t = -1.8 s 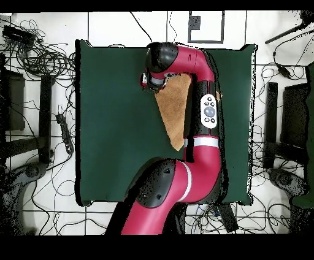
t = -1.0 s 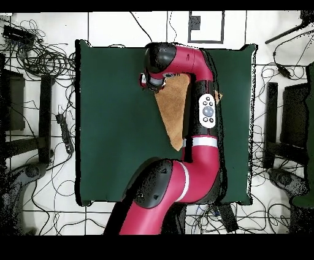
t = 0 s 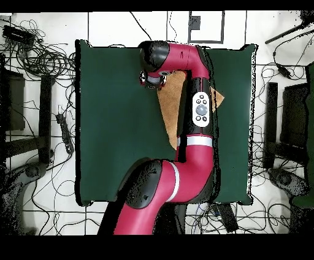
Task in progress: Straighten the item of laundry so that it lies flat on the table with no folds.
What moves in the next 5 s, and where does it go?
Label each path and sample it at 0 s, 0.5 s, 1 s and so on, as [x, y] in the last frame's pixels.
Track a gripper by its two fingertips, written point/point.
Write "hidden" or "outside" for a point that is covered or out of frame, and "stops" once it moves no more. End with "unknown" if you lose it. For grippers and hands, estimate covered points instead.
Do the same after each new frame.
tan towel: [185, 101] [189, 100] stops
gripper: [149, 88]/[158, 89] [155, 83]/[164, 84] [160, 80]/[169, 82] [160, 80]/[169, 81] [161, 80]/[170, 81] [168, 79]/[177, 81] [170, 78]/[180, 80] [167, 77]/[176, 79] [162, 77]/[171, 79] [163, 75]/[172, 77] [163, 74]/[171, 77]

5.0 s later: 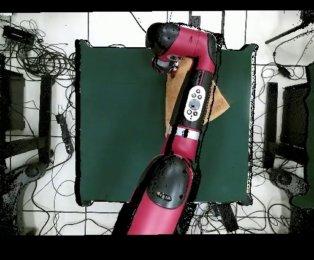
gripper: [163, 74]/[171, 77] [163, 74]/[171, 76] [169, 75]/[169, 75] [169, 75]/[169, 75] [169, 75]/[169, 75] [169, 75]/[169, 75] [168, 75]/[168, 75] [168, 75]/[168, 75] [168, 76]/[168, 76] [164, 77]/[164, 77] [160, 79]/[160, 79]

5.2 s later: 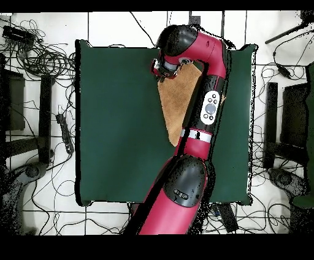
tan towel: [185, 98] [185, 99] [182, 100] [180, 101] [178, 102] [176, 101] [176, 100] [178, 97] [181, 94] stops
gripper: [160, 81]/[160, 81] [159, 83]/[159, 83] [156, 88]/[156, 88] [156, 89]/[156, 89] [153, 93]/[153, 93] [148, 94]/[148, 94] [153, 90]/[153, 90] [164, 83]/[164, 83] [171, 79]/[171, 79] [174, 76]/[174, 76] [171, 76]/[171, 76]

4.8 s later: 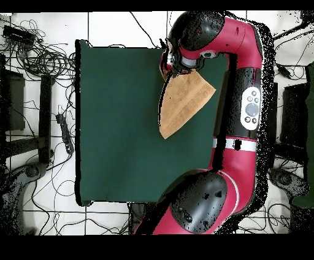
tan towel: [181, 92] [181, 92] [181, 93] [181, 93] [181, 93] [178, 94] [177, 94] [174, 94] [168, 91] stops
gripper: [173, 76]/[173, 76] [171, 77]/[171, 77] [173, 79]/[173, 79] [176, 82]/[176, 82] [173, 81]/[173, 81] [167, 82]/[167, 82] [164, 83]/[164, 83] [161, 84]/[161, 84] [152, 84]/[162, 86] [150, 86]/[160, 87] [153, 83]/[163, 85]

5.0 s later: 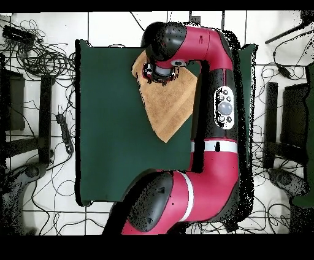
tan towel: [168, 91] [168, 91] [168, 91] [168, 91] [167, 92] [170, 94] [176, 101] [179, 104] [181, 106] stops
gripper: [152, 83]/[163, 85] [165, 80]/[175, 82] [177, 85]/[186, 87] [178, 89]/[186, 92] [177, 90]/[186, 93] [179, 95]/[188, 98] [185, 112]/[194, 114] [188, 119]/[197, 121] [189, 122]/[198, 122] [195, 125]/[204, 125] [204, 128]/[213, 128]

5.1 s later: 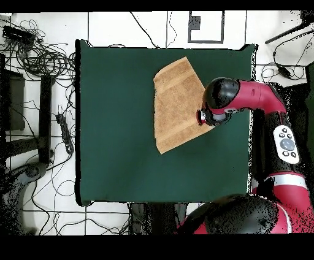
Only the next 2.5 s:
gripper: [203, 126]/[213, 126] [194, 113]/[203, 113] [182, 107]/[192, 107] stops

